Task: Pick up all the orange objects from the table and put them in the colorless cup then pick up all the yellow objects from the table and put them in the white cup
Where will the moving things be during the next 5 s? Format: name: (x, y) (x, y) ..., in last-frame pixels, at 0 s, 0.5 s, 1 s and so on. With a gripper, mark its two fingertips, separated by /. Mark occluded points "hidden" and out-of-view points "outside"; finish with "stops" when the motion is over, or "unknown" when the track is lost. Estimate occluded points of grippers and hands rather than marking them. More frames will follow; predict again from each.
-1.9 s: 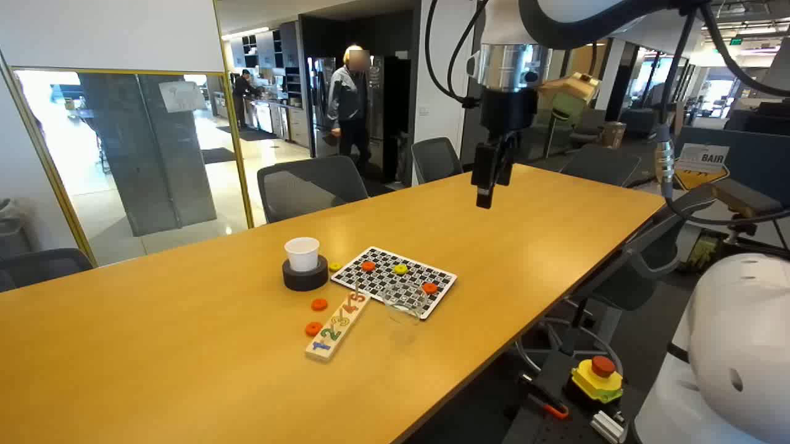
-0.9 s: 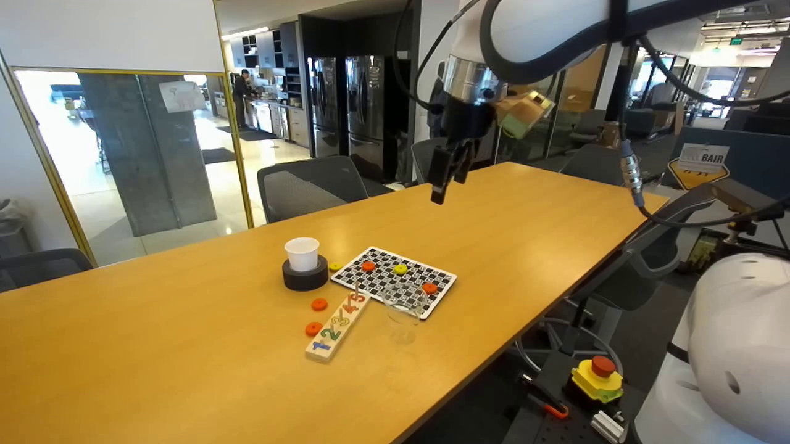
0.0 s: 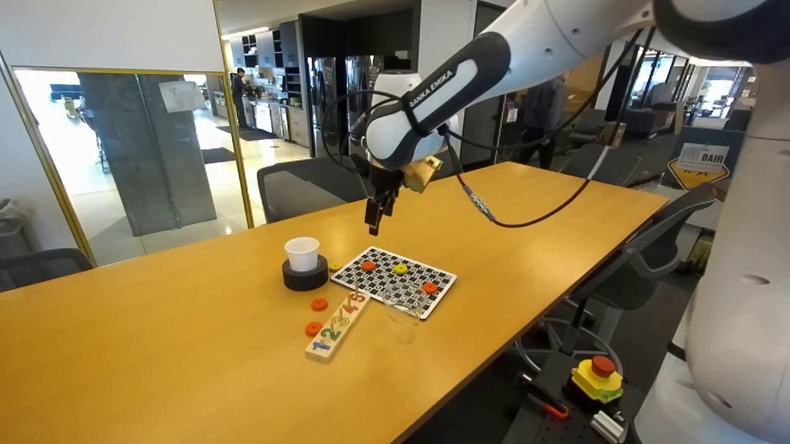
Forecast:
gripper: (387, 215)/(375, 234) (370, 225)/(359, 240) (358, 235)/(348, 250) (351, 241)/(341, 256) (348, 249)/(339, 264) (345, 253)/(336, 267) (344, 256)/(334, 270) stops

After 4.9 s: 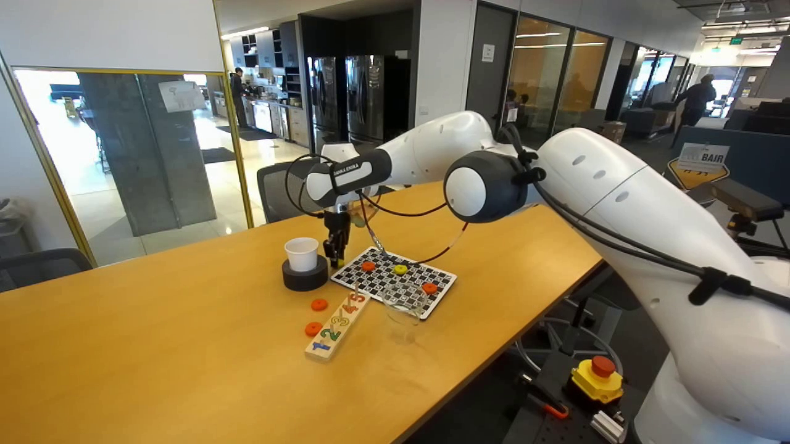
yellow ring: (337, 263) (326, 251) (314, 239) (304, 229) (305, 237) (306, 243) hidden hidden hidden hidden hidden
gripper: (341, 261)/(336, 267) (337, 233)/(330, 239) (322, 203)/(313, 208) (309, 227)/(299, 232) (312, 238)/(302, 243) (312, 241)/(303, 246) (320, 234)/(300, 242) (335, 207)/(307, 213) (367, 237)/(337, 241) (386, 262)/(356, 267) (389, 265)/(359, 270)

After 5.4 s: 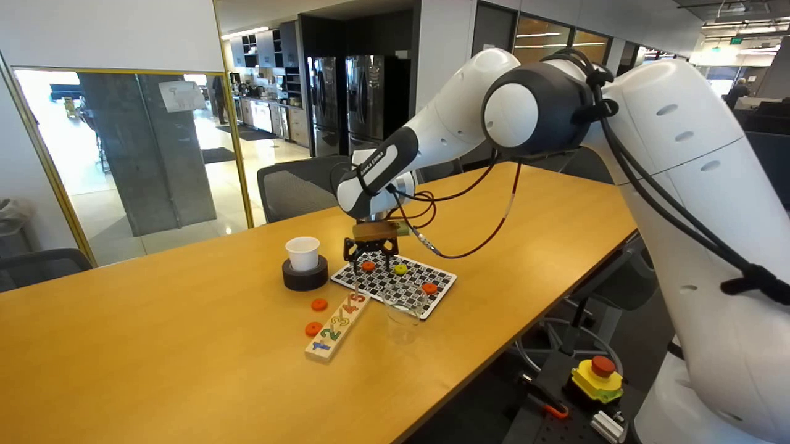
orange ring: (368, 266) (368, 266) (368, 266) (368, 266) (369, 266) (368, 265) (368, 257) (378, 256) (394, 271) (399, 281) (398, 298)
gripper: (387, 268)/(358, 272) (385, 265)/(356, 268) (384, 264)/(355, 267) (385, 266)/(356, 269) (382, 267)/(359, 270) (377, 267)/(364, 269) (373, 257)/(359, 259) (387, 254)/(371, 255) (406, 274)/(389, 277) (409, 281)/(392, 284) (410, 287)/(393, 290)

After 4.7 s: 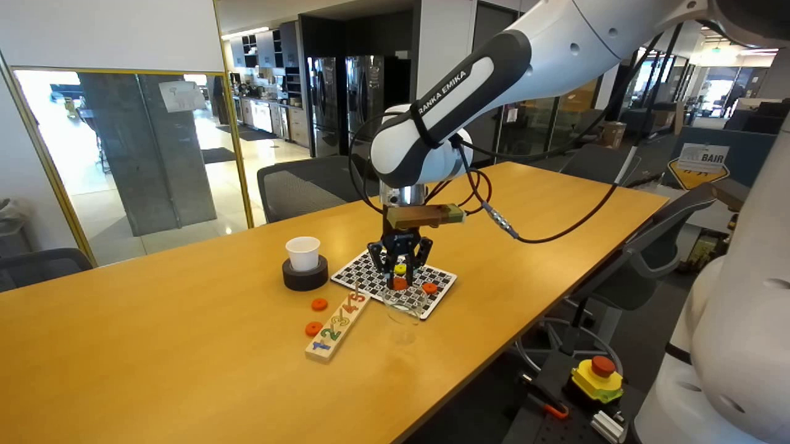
orange ring: (400, 284) (397, 311) (396, 337) stops
yellow ring: (400, 269) (400, 269) (400, 269) (400, 269) (400, 269) (400, 269) (400, 269) (399, 269) (383, 256) (366, 242) (334, 234)
gripper: (408, 284)/(392, 288) (414, 286)/(391, 290) (419, 272)/(383, 277) (418, 265)/(385, 267) (417, 272)/(386, 275) (412, 268)/(383, 270) (411, 267)/(382, 269) (407, 268)/(391, 269) (407, 271)/(394, 272) (379, 244)/(366, 245) (340, 229)/(326, 229)

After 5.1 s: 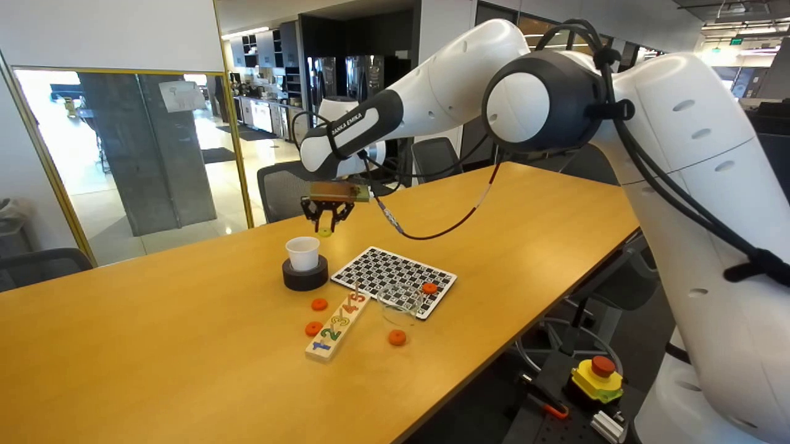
yellow ring: (325, 232) (308, 235) hidden hidden hidden hidden hidden hidden hidden hidden hidden
orange ring: (318, 305) (318, 305) (318, 305) (318, 305) (318, 305) (318, 305) (318, 305) (318, 305) (320, 305) (323, 301) (336, 282)
gripper: (332, 230)/(318, 231) (316, 234)/(302, 234) (317, 238)/(293, 238) (317, 240)/(282, 242) (317, 272)/(281, 279) (326, 294)/(291, 303) (335, 295)/(302, 304) (337, 296)/(304, 306) (335, 299)/(306, 308) (329, 303)/(314, 308) (344, 278)/(328, 281)

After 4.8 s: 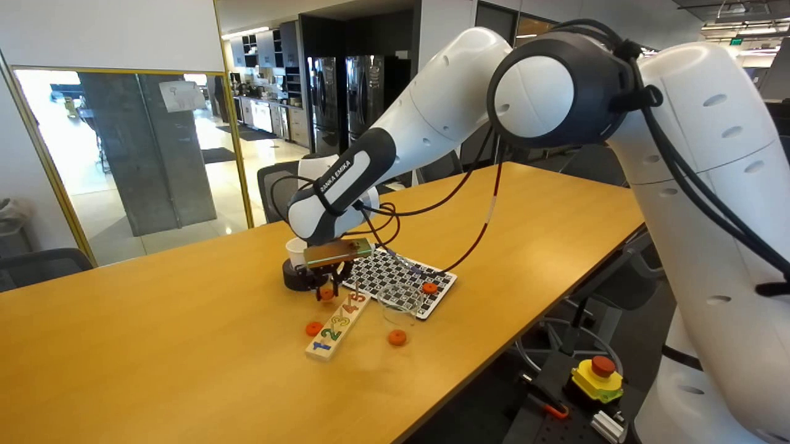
orange ring: (326, 295) (353, 265) (385, 269) (395, 283) (402, 297) (397, 331) stops
gripper: (335, 294)/(320, 298) (362, 264)/(346, 267) (394, 269)/(377, 273) (405, 282)/(388, 286) (412, 295)/(396, 299) (421, 283)/(386, 289) (432, 268)/(397, 268) (440, 282)/(406, 281) (450, 288)/(416, 287) (447, 294)/(414, 292) (443, 291)/(411, 288)

